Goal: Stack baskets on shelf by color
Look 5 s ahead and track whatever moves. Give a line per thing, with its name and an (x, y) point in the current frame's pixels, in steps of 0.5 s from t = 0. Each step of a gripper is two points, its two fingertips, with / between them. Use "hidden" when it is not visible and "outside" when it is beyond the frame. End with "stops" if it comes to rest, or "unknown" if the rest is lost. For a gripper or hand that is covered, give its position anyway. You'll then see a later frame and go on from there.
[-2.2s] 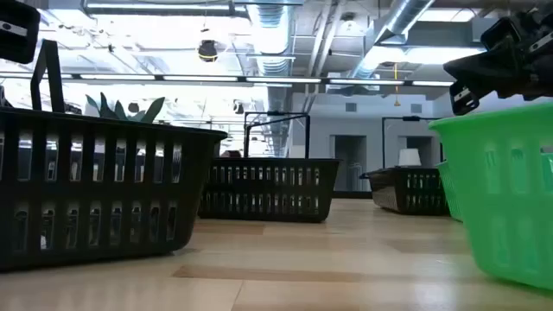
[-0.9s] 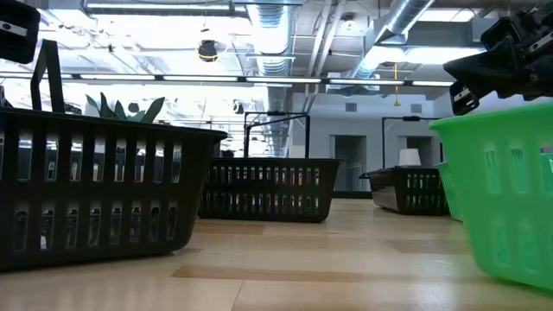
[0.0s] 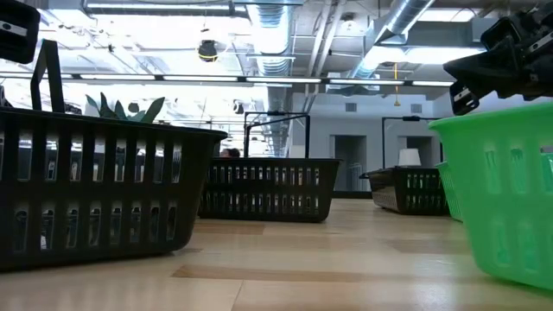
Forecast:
robot's right gripper: (445, 67)/(442, 70) (445, 67)/(442, 70) (445, 67)/(442, 70) (445, 67)/(442, 70) (445, 67)/(442, 70) (443, 52)/(441, 56) (440, 30)/(437, 34) (441, 20)/(438, 24) (440, 4)/(435, 16) (393, 33)/(395, 49) (368, 104)/(367, 108)

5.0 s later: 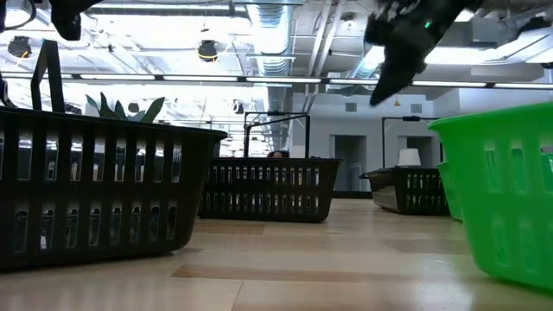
small black slotted basket: (410, 190) (410, 190) (410, 190) (336, 149) (262, 109) (199, 83) (182, 114) (198, 152) (201, 162) stops
robot's left gripper: outside outside (113, 7)/outside stops
robot's right gripper: (368, 104)/(367, 108) (383, 164)/(379, 164) (392, 196)/(389, 194) (373, 157)/(373, 157) (278, 65)/(278, 65) (217, 101)/(219, 102) (209, 122)/(212, 124) (210, 134)/(222, 140) (172, 104)/(185, 113) (147, 99)/(163, 106) (145, 136)/(161, 140)

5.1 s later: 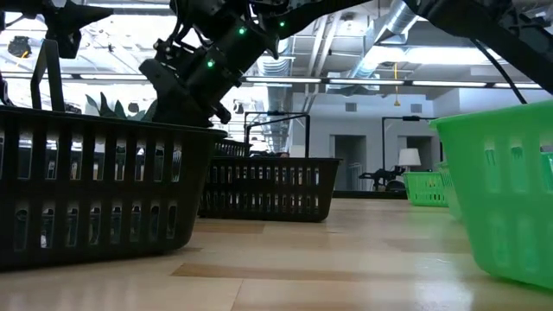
small black slotted basket: (201, 162) (187, 163) hidden hidden hidden hidden hidden hidden hidden hidden hidden
robot's right gripper: (148, 138)/(163, 141) (159, 144)/(160, 144) (142, 139)/(141, 137) (142, 140)/(140, 136) (122, 112)/(121, 104) (156, 92)/(168, 92) (183, 142)/(194, 143) (162, 132)/(173, 133) (157, 98)/(167, 103) (132, 107)/(142, 112) (159, 150)/(168, 151)

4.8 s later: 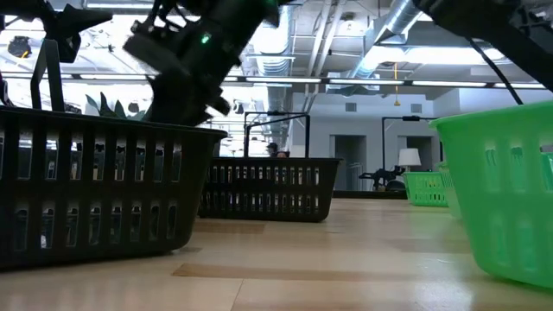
robot's right gripper: (148, 144)/(158, 146) (175, 152)/(184, 152) (159, 96)/(169, 100) (154, 112)/(170, 117) (156, 126)/(172, 130) (164, 133)/(179, 137) (154, 113)/(167, 116) (139, 115)/(151, 117) (305, 136)/(304, 133) (311, 92)/(308, 87) (394, 81)/(368, 83)

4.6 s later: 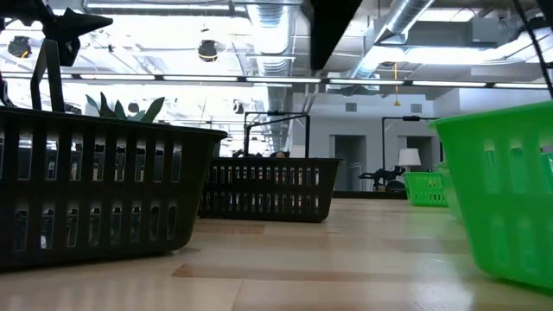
long narrow black slotted basket: (264, 189) (264, 189) (264, 189) (263, 188) (250, 102) (185, 44) (152, 76) (149, 87) (149, 90) (129, 85) (131, 88)
robot's left gripper: (111, 20)/outside (111, 23)/outside (112, 24)/(103, 0) (112, 24)/(103, 0) (112, 24)/outside (112, 24)/outside (113, 22)/outside outside outside stops
robot's right gripper: (324, 70)/(320, 71) (394, 99)/(364, 97) (354, 162)/(314, 147) (342, 199)/(323, 191) (284, 79)/(283, 79) (170, 44)/(170, 44) (144, 87)/(144, 86) (143, 92)/(143, 91) (147, 96)/(146, 92) (140, 89)/(136, 82) (144, 93)/(142, 86)

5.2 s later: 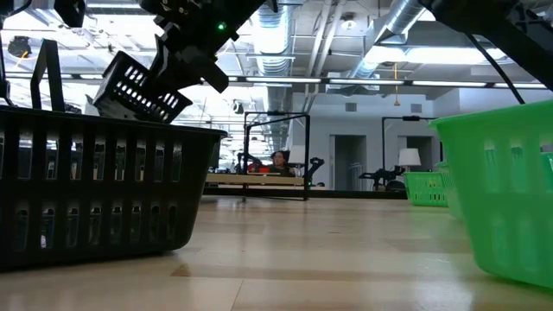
long narrow black slotted basket: (140, 91) (139, 91) (138, 91) (137, 92) (144, 95) (144, 105) (143, 117) (142, 127) (142, 127) hidden hidden
robot's right gripper: (147, 96)/(144, 90) (147, 97)/(145, 91) (150, 98)/(148, 93) (148, 97)/(146, 92) (151, 99)/(149, 94) (151, 100)/(149, 93) (143, 92)/(143, 84) (162, 88)/(164, 81) (161, 102)/(162, 98) (158, 83)/(161, 79) (255, 135)/(258, 134)

